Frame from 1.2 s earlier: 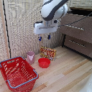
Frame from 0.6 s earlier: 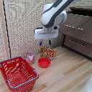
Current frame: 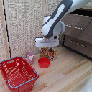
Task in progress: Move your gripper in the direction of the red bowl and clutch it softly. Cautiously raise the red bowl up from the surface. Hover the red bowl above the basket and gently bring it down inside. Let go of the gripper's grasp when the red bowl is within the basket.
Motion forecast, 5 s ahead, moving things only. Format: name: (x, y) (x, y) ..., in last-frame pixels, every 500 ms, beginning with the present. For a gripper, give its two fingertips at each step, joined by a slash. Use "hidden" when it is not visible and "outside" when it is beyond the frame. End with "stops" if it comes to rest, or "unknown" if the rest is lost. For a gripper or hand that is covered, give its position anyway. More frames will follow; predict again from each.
red bowl: (44, 63) (44, 63) (44, 63) (45, 63) (46, 64) (45, 59) (46, 50) (43, 45) (34, 47) (25, 55) (18, 62)
gripper: (51, 51)/(43, 52) (55, 56)/(47, 57) (56, 62)/(48, 63) (55, 65)/(50, 65) (52, 64)/(52, 64) (52, 58)/(52, 58) (52, 50)/(52, 50) (50, 44)/(49, 44) (42, 45)/(42, 45) (33, 51)/(33, 51) (26, 64)/(25, 64)

